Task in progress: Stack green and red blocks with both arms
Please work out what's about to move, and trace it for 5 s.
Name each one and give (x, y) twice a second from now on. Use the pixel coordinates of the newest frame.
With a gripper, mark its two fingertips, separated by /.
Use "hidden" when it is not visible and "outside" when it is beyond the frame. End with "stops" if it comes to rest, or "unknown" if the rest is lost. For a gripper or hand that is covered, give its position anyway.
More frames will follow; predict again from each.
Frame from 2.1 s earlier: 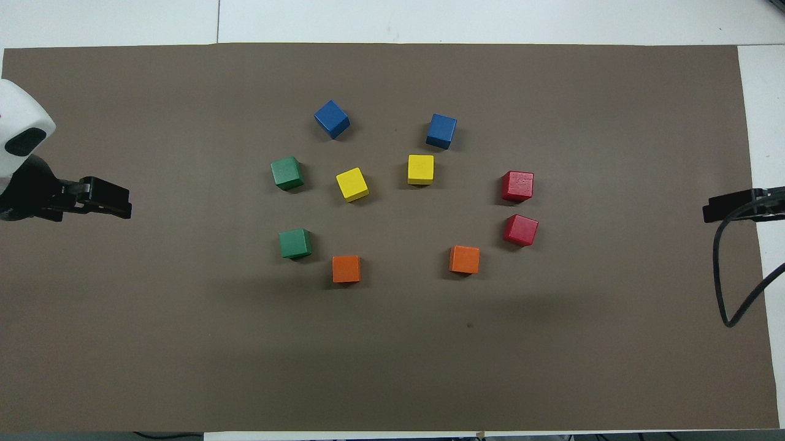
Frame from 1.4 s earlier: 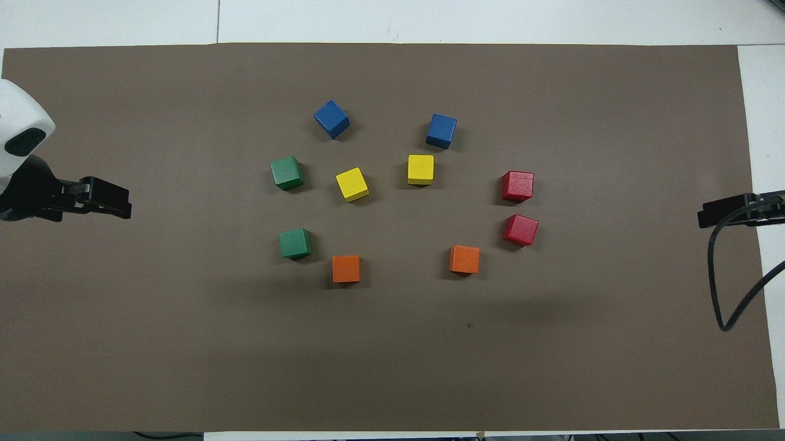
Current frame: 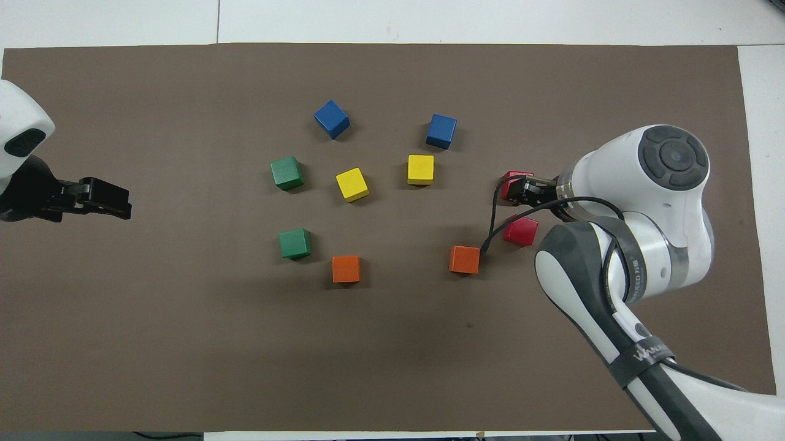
red block: (520, 230) (520, 230) (520, 230) (520, 230) (520, 230) (520, 230) (548, 218) (611, 196) (629, 198) (638, 200) (635, 202)
robot's left gripper: (124, 210)/(58, 213) (124, 210)/(58, 213) (124, 210)/(58, 213) (124, 210)/(58, 213) (124, 210)/(58, 213) (124, 210)/(58, 213) (124, 210)/(58, 213) (124, 210)/(58, 213) (126, 209)/(61, 213) (182, 204)/(121, 212) (253, 215)/(200, 229)
robot's right gripper: (563, 215)/(517, 200) (549, 224)/(506, 210) (547, 226)/(505, 213) (547, 235)/(505, 221) (546, 236)/(505, 223) (542, 236)/(504, 224) (543, 224)/(517, 217) (634, 194)/(607, 195) (664, 194)/(638, 197) (653, 200)/(628, 203) (651, 200)/(627, 202)

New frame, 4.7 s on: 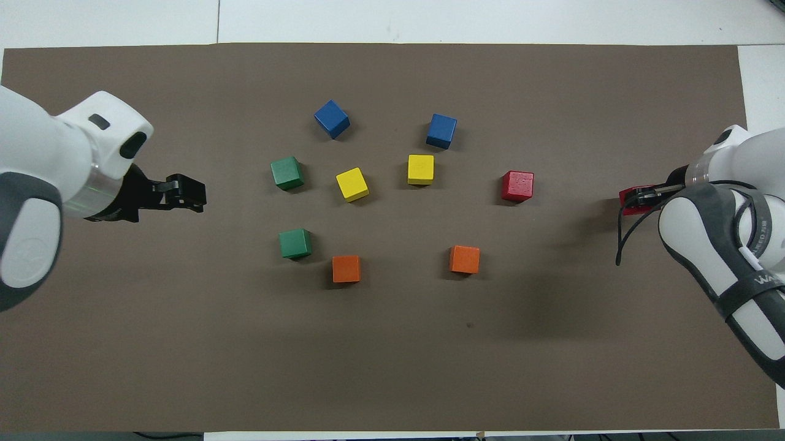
green block: (294, 244) (294, 244) (294, 244) (294, 244) (290, 242) (260, 228) (220, 216) (169, 210) (155, 216) (160, 217) (164, 216)
robot's left gripper: (221, 208)/(164, 219) (272, 222)/(223, 238) (303, 237)/(260, 253) (310, 234)/(268, 246) (311, 237)/(270, 248) (303, 230)/(279, 236) (220, 205)/(194, 208) (163, 199)/(137, 201) (165, 208)/(140, 210) (170, 211)/(145, 213) (174, 209)/(149, 211)
robot's right gripper: (652, 200)/(627, 202) (650, 200)/(625, 202) (648, 200)/(624, 202) (645, 200)/(621, 201) (656, 198)/(615, 200) (655, 197)/(609, 198) (561, 186)/(514, 185) (555, 174)/(511, 171) (550, 179)/(507, 170) (542, 179)/(501, 170) (533, 181)/(495, 175)

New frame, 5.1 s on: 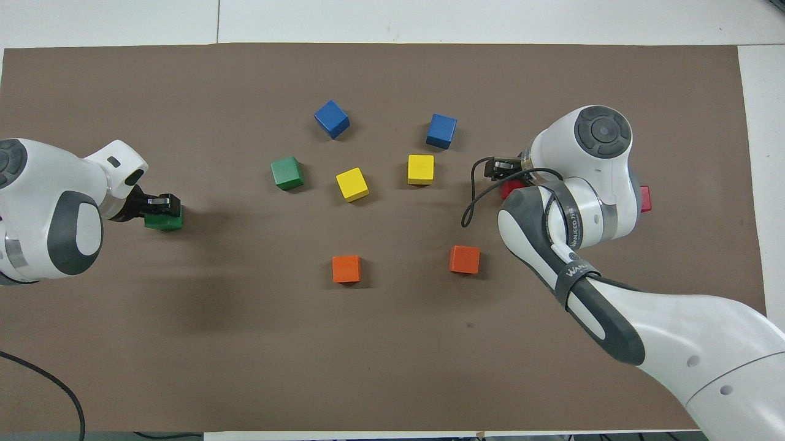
red block: (518, 186) (519, 187) (597, 175) (654, 189) (654, 193) (648, 195) (646, 195) stops
green block: (287, 173) (287, 173) (287, 173) (287, 173) (287, 173) (287, 173) (286, 175) (256, 175) (160, 181) (138, 186) (142, 194)
robot's left gripper: (174, 209)/(150, 211) (177, 204)/(140, 207) (200, 166)/(155, 177) (276, 155)/(235, 174) (296, 154)/(256, 171) (303, 164)/(263, 178) (298, 171)/(274, 180) (276, 172)/(252, 180) (174, 180)/(146, 181) (150, 189)/(123, 188) (162, 199)/(136, 199)
robot's right gripper: (533, 181)/(495, 175) (531, 180)/(505, 179) (609, 164)/(581, 168) (675, 179)/(648, 183) (667, 185)/(640, 188) (661, 184)/(634, 186) stops

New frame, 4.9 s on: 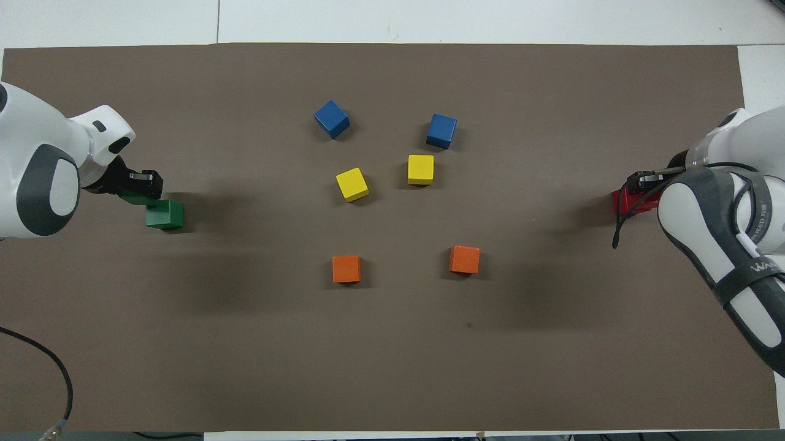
green block: (140, 191) (148, 200) (147, 202) (146, 207) stops
robot's left gripper: (159, 198)/(133, 198) (165, 199)/(139, 200) (160, 202)/(134, 202) (161, 205)/(136, 205) (161, 210)/(135, 209) (166, 214)/(133, 214) (169, 212)/(125, 212) (141, 192)/(91, 191) (123, 194)/(68, 193) stops
robot's right gripper: (658, 187)/(631, 188) (655, 187)/(629, 188) (655, 187)/(629, 188) (663, 187)/(624, 189) (671, 186)/(625, 189) (737, 184)/(676, 191) (754, 198)/(688, 207) (761, 203)/(694, 209) (773, 207)/(706, 212) outside/(717, 214) outside/(722, 215)

